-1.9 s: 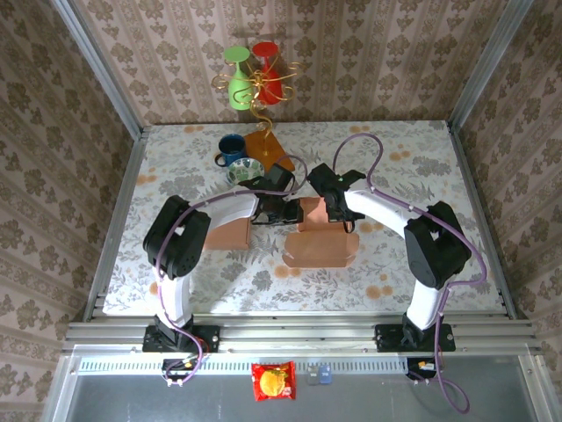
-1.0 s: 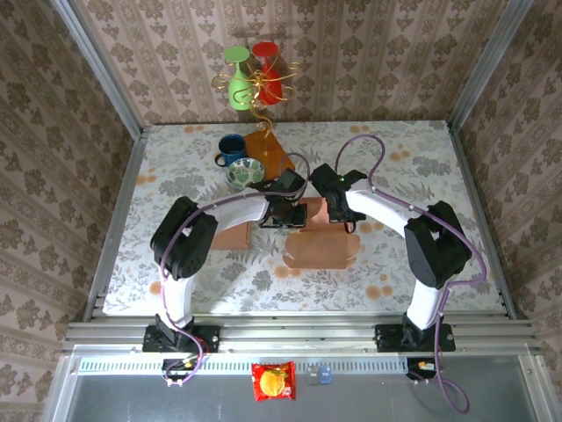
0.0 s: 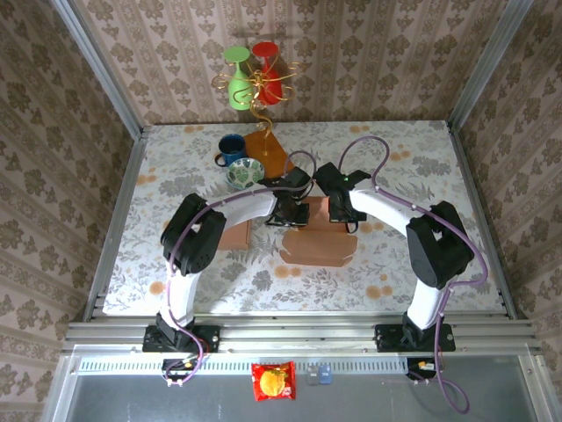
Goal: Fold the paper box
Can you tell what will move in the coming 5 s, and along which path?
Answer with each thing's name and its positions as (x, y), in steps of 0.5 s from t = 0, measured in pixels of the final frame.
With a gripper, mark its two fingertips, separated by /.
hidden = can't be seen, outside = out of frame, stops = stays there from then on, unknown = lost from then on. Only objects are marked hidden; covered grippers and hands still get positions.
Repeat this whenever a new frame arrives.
pink paper box: (319, 233) (316, 233) (317, 234) (321, 236) (322, 237) (322, 237) (321, 237) (319, 237) (319, 238) (324, 240) (328, 239)
robot's left gripper: (299, 224)/(300, 224) (297, 223)/(298, 223) (291, 221)/(300, 222) (298, 217)/(308, 218) (299, 205)/(307, 206) (300, 207)/(305, 208) (300, 208)/(302, 208) (299, 208)/(300, 208) (292, 208)/(300, 210) (299, 209)/(312, 211) (306, 208)/(321, 208)

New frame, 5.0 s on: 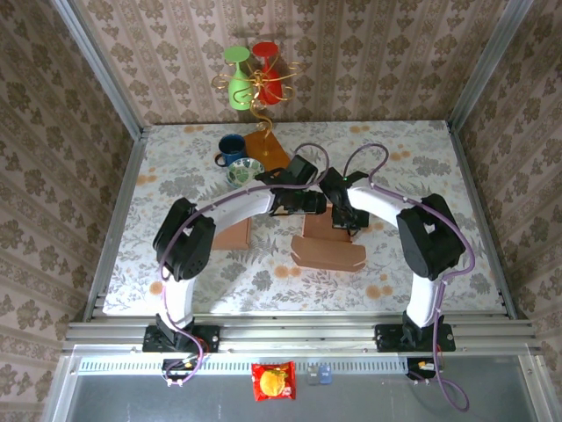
pink paper box: (328, 239) (330, 235) (348, 220) (345, 214) (344, 211) (350, 212) (352, 212) (351, 211) (349, 210) (347, 208) (344, 206)
robot's left gripper: (306, 208)/(321, 208) (306, 201)/(322, 199) (276, 186)/(292, 183) (291, 215)/(305, 214) (301, 213)/(314, 211) (313, 199)/(326, 197) (321, 202)/(334, 200) (325, 205)/(337, 204) (315, 202)/(328, 202) (282, 198)/(297, 199) (283, 206)/(297, 207)
robot's right gripper: (353, 226)/(355, 227) (358, 228)/(360, 228) (373, 240)/(374, 241) (357, 241)/(358, 243) (355, 225)/(358, 238) (346, 186)/(356, 198) (336, 183)/(347, 191) (338, 191)/(344, 195) (345, 188)/(346, 189) (354, 184)/(354, 185) (351, 179)/(351, 180)

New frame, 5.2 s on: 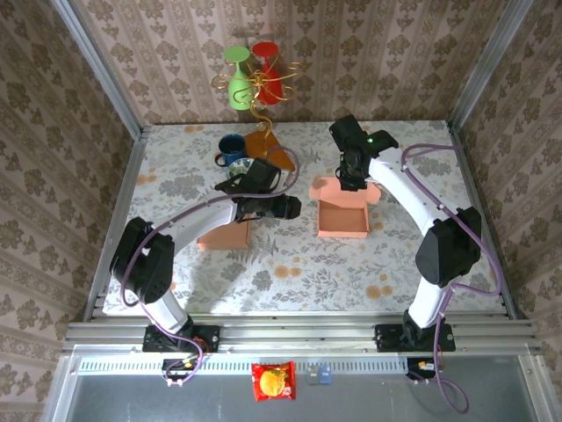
pink paper box: (343, 206) (343, 203) (343, 201) (343, 201) (343, 201) (344, 201) (341, 195) (335, 187) (332, 185) (333, 189) (336, 195)
robot's left gripper: (284, 208)/(297, 210) (288, 194)/(300, 198) (294, 179)/(306, 187) (305, 184)/(316, 191) (312, 179)/(322, 185) (318, 185)/(322, 188) (317, 180)/(317, 181) (312, 169)/(312, 169) (311, 168)/(311, 168) (310, 174)/(311, 174) (318, 182)/(318, 182)
robot's right gripper: (350, 177)/(350, 182) (357, 153)/(364, 170) (378, 178)/(400, 180) (375, 199)/(393, 199) (372, 188)/(386, 187) (373, 187)/(377, 187) (368, 187)/(369, 187) (356, 178)/(357, 178) (354, 177)/(355, 177) (353, 183)/(354, 184) (347, 188)/(366, 195)

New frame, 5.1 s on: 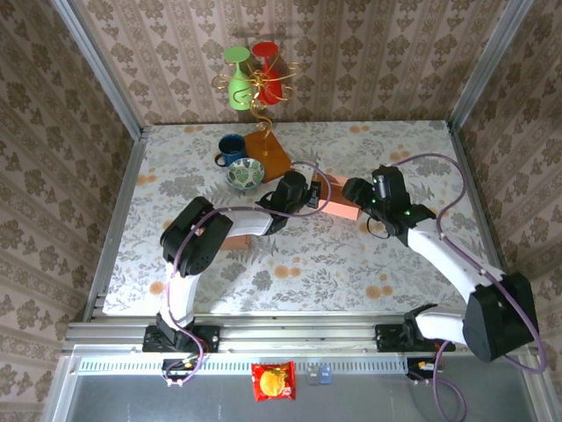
pink paper box: (337, 196) (337, 199) (337, 202) (335, 211) (335, 218) (334, 220) stops
robot's left gripper: (318, 182)/(318, 182) (316, 185)/(316, 185) (315, 188)/(315, 189) (314, 193)/(315, 194) (308, 212)/(314, 214) (301, 221)/(313, 225) (284, 207)/(304, 211) (291, 183)/(308, 185) (300, 204)/(314, 206) (307, 210)/(318, 212) (310, 212)/(318, 213)
robot's right gripper: (348, 188)/(366, 199) (363, 177)/(376, 197) (366, 177)/(375, 195) (355, 191)/(363, 206) (349, 214)/(357, 228) (348, 213)/(359, 228) (349, 215)/(362, 231) (349, 219)/(363, 233) stops

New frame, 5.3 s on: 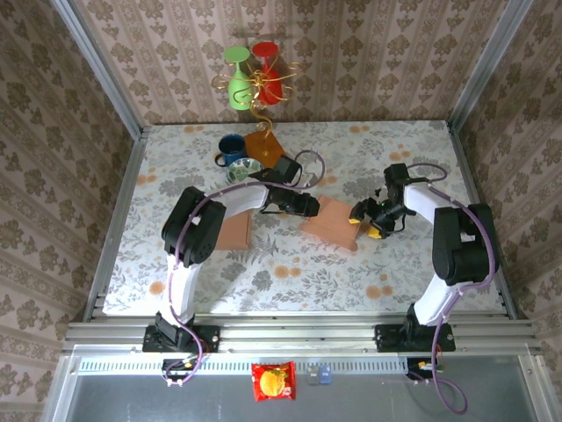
robot's left gripper: (311, 213)/(318, 214) (311, 213)/(315, 213) (308, 212)/(312, 212) (306, 211)/(309, 211) (301, 210)/(308, 209) (309, 206)/(317, 224) (309, 215)/(308, 246) (313, 212)/(312, 240) (322, 209)/(321, 232) (324, 211)/(323, 233) (322, 214)/(323, 235)
robot's right gripper: (352, 222)/(368, 233) (350, 216)/(365, 229) (347, 209)/(360, 223) (344, 212)/(356, 226) (339, 210)/(346, 219) (341, 208)/(346, 219) (341, 218)/(344, 231) (340, 225)/(343, 239) (348, 218)/(350, 236) (352, 213)/(354, 234) (373, 209)/(376, 226)

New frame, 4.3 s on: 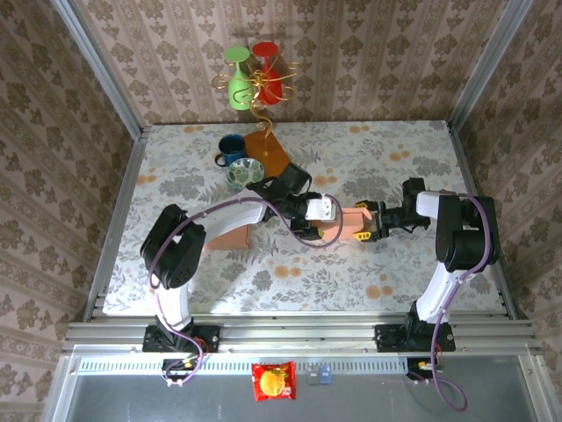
robot's right gripper: (351, 214)/(353, 234) (376, 204)/(376, 225) (363, 218)/(367, 233) (349, 214)/(352, 230) (348, 218)/(350, 228) (350, 216)/(354, 229) (370, 199)/(381, 207) (356, 207)/(369, 211) (358, 204)/(371, 207) (357, 205)/(366, 207) (360, 207)/(365, 208)

